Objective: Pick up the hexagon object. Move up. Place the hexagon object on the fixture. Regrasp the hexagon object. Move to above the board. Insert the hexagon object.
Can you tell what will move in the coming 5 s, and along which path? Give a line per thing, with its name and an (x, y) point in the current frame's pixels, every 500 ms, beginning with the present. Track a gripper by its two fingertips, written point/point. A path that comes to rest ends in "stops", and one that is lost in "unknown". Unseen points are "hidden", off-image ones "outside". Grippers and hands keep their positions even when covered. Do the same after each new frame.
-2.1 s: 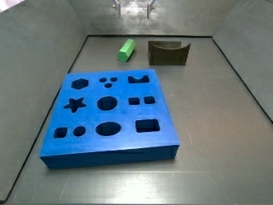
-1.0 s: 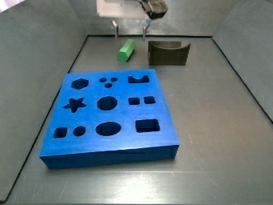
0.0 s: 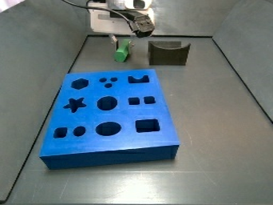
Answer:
green hexagonal peg: (123, 50) (123, 51) (122, 50) (122, 39) (122, 24) (123, 9) (134, 9) (144, 8) (154, 7) (162, 3) (167, 4)
gripper: (129, 54)/(119, 53) (129, 54)/(120, 53) (129, 53)/(119, 52) (130, 40)/(119, 40) (130, 26)/(119, 26) (129, 6)/(117, 6) (139, 5)/(126, 7) (151, 8)/(138, 10) (162, 9)/(148, 11) (168, 3)/(155, 4) (176, 3)/(164, 3)

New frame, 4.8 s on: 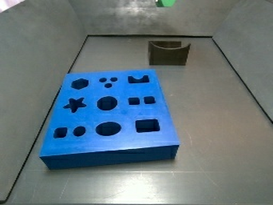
green hexagonal peg: (165, 0) (168, 10) (169, 25) (168, 39) (168, 43) stops
gripper: (173, 2)/(160, 3) (177, 8)/(165, 7) (174, 30)/(163, 30) (174, 44)/(164, 44) (181, 46)/(157, 45) (186, 28)/(160, 27) (189, 11)/(161, 10) (195, 1)/outside (195, 3)/outside (193, 2)/outside outside

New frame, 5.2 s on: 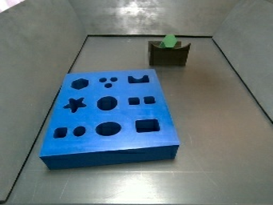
green hexagonal peg: (168, 44) (168, 44) (168, 44) (168, 44) (168, 44) (168, 44) (168, 40) (169, 21) (170, 5) hidden hidden
gripper: outside outside (188, 2)/outside (182, 24)/(155, 23) (180, 40)/(155, 39) (180, 46)/(156, 46) (174, 42)/(163, 42) (176, 24)/(164, 23) (178, 1)/outside outside outside

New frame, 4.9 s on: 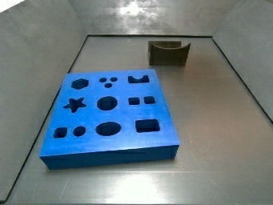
green hexagonal peg: hidden hidden hidden hidden hidden (139, 0) (139, 0) (132, 0) (119, 9) (105, 25) (92, 44)
gripper: outside outside outside outside outside outside outside outside outside (123, 12)/(104, 10) (101, 43)/(83, 39)

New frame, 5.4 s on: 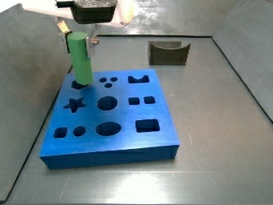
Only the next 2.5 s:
green hexagonal peg: (81, 59) (78, 61) (76, 68) (75, 73) (75, 77) (79, 79)
gripper: (91, 56)/(75, 52) (87, 59)/(72, 55) (85, 65)/(71, 60) (83, 70)/(69, 65) (84, 76)/(71, 72) (87, 80)/(75, 74)

